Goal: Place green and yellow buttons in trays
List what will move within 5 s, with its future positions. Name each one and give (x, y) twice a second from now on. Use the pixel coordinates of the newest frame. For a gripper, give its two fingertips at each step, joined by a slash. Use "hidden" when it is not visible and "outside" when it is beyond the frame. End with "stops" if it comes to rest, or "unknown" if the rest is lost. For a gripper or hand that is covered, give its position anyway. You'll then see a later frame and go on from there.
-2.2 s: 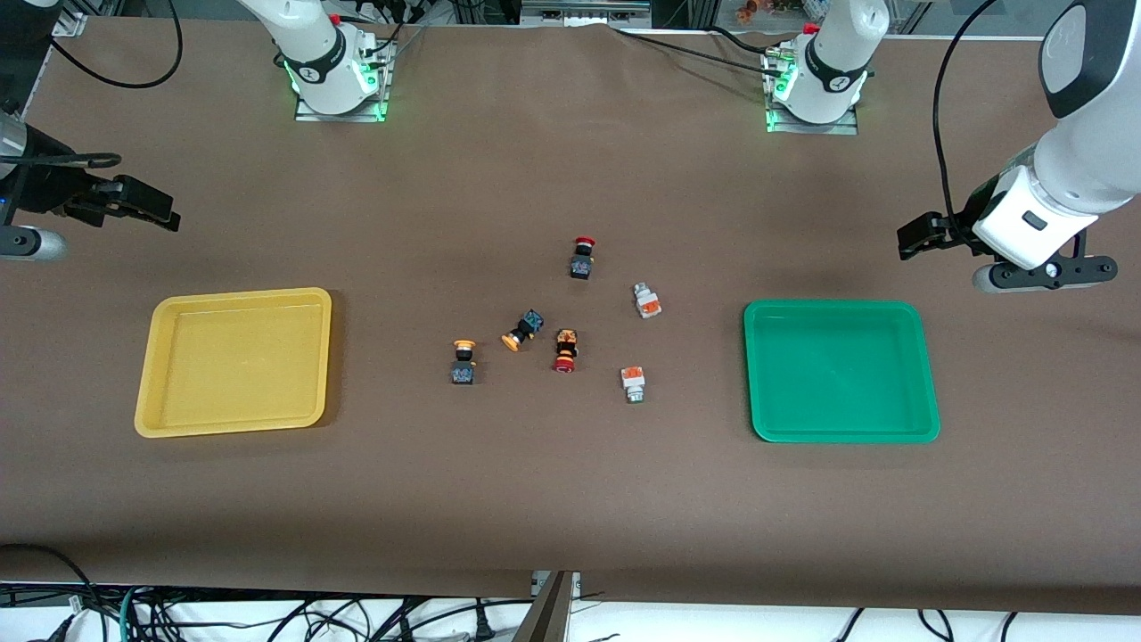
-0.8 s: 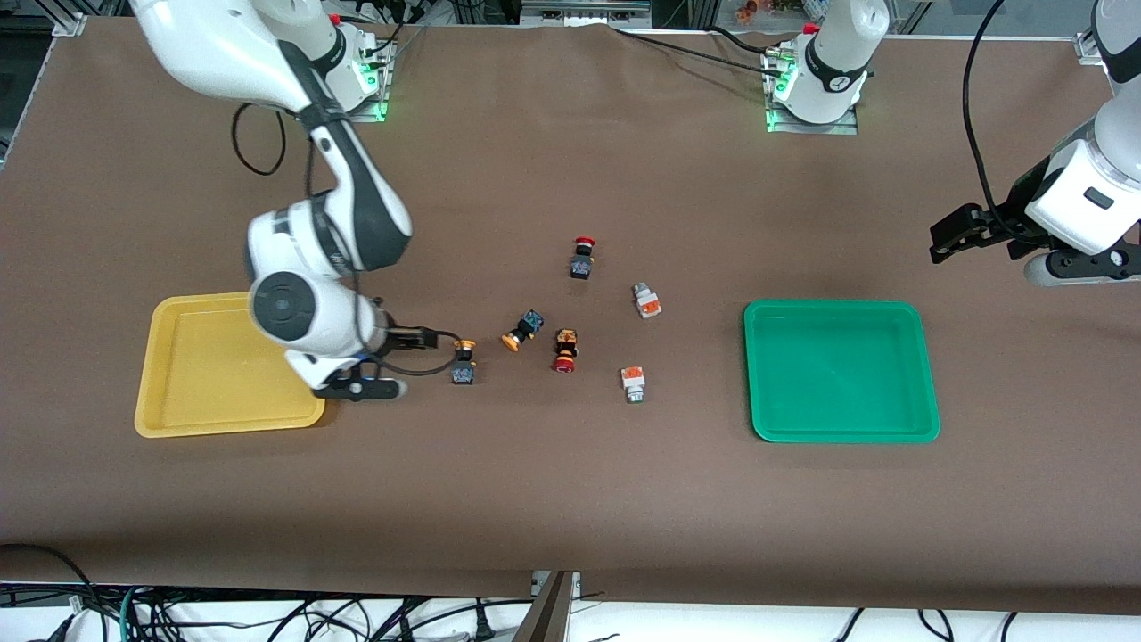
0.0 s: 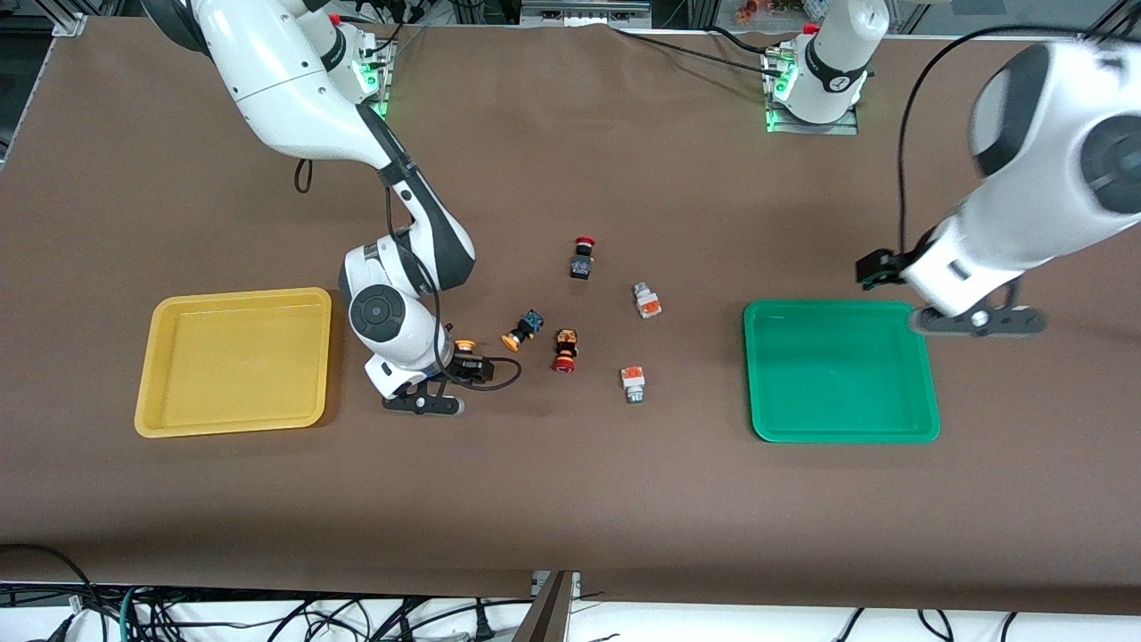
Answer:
yellow-capped push button: (463, 362) (453, 364) (327, 366) hidden hidden (207, 367) (207, 367) (207, 367) (207, 367) hidden hidden
yellow-capped push button: (522, 330) (522, 330) (522, 330) (522, 330) (522, 330) (523, 330) (509, 334) (435, 347) (361, 359) (296, 364) (293, 361)
robot's left gripper: (866, 284)/(934, 285) (840, 297)/(904, 298) (731, 318)/(782, 306) (650, 312)/(694, 299) (596, 296)/(637, 282) (614, 318)/(656, 303) (618, 321)/(660, 306) (636, 331)/(680, 323) (630, 325)/(674, 319) (632, 322)/(667, 318) (638, 322)/(663, 321)
robot's right gripper: (437, 375)/(481, 379) (456, 375)/(476, 378) (314, 383)/(337, 382) (207, 372)/(236, 369) (319, 362)/(369, 367) (464, 334)/(507, 353) (503, 323)/(541, 346) (515, 329)/(532, 339) (359, 355)/(381, 359) (265, 357)/(295, 355) (197, 332)/(256, 325)

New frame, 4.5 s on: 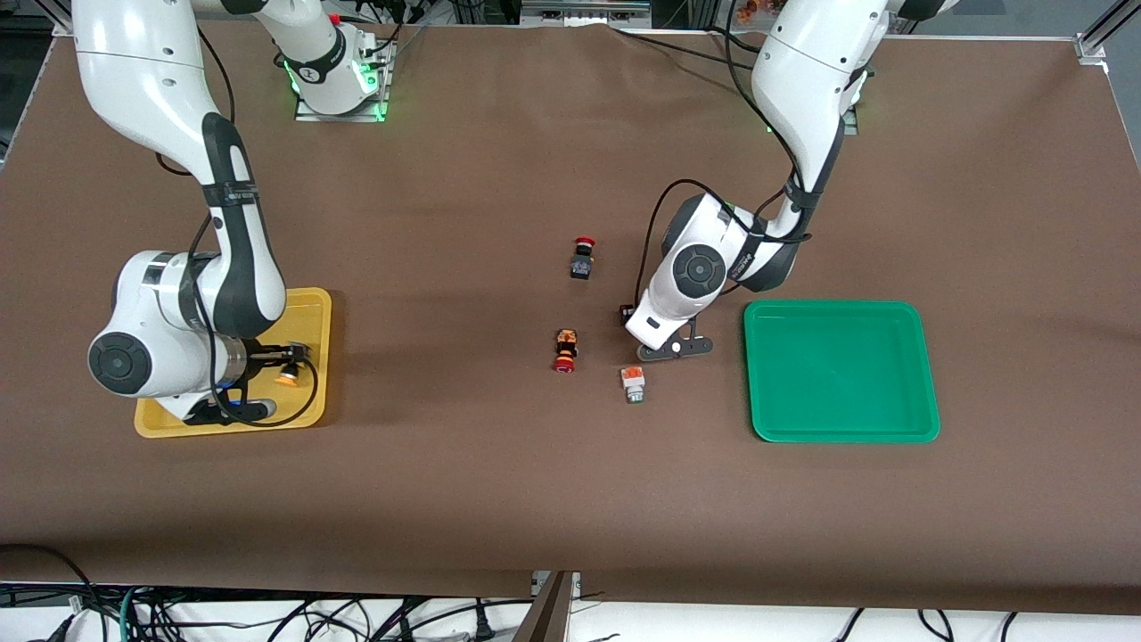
robot's left gripper: (632, 322)/(666, 318) (639, 322)/(663, 321) (690, 353)/(716, 354) (776, 376)/(804, 380) (787, 385)/(823, 391) (747, 382)/(794, 383) (646, 369)/(692, 357) (614, 383)/(656, 369) (610, 381)/(651, 370) (622, 382)/(642, 377) (675, 381)/(697, 379)
robot's right gripper: (263, 358)/(295, 355) (193, 329)/(252, 322) (129, 275)/(199, 261) (80, 220)/(155, 209) (87, 225)/(162, 213) stops

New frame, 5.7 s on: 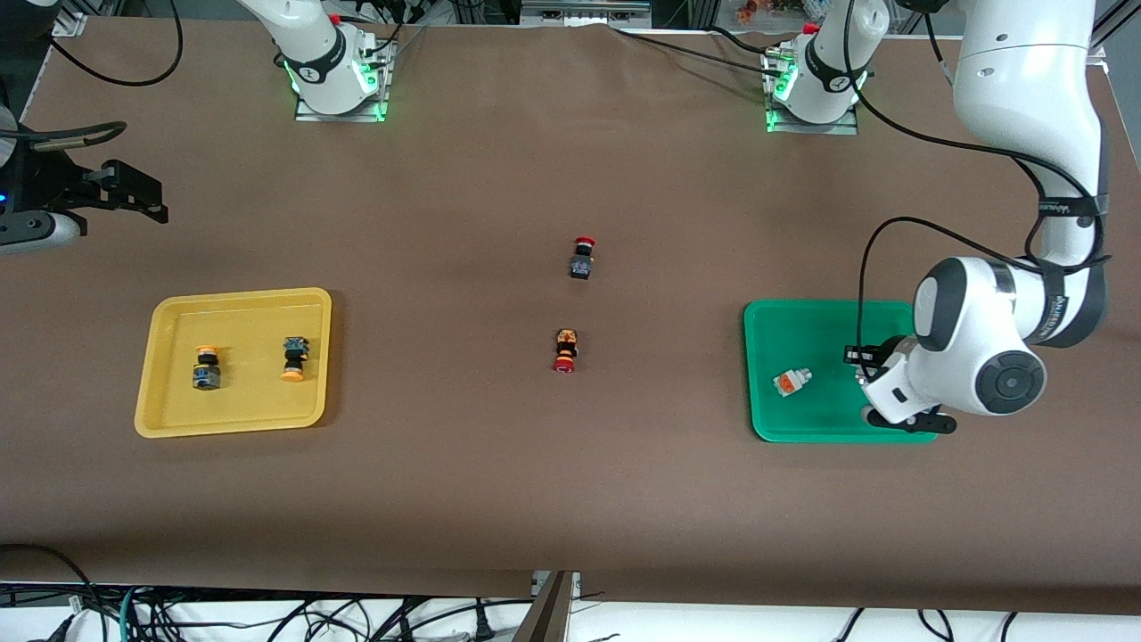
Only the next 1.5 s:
robot's left gripper: (852, 353)/(876, 355) (826, 364)/(848, 368) (832, 372)/(878, 381) (861, 374)/(919, 387)

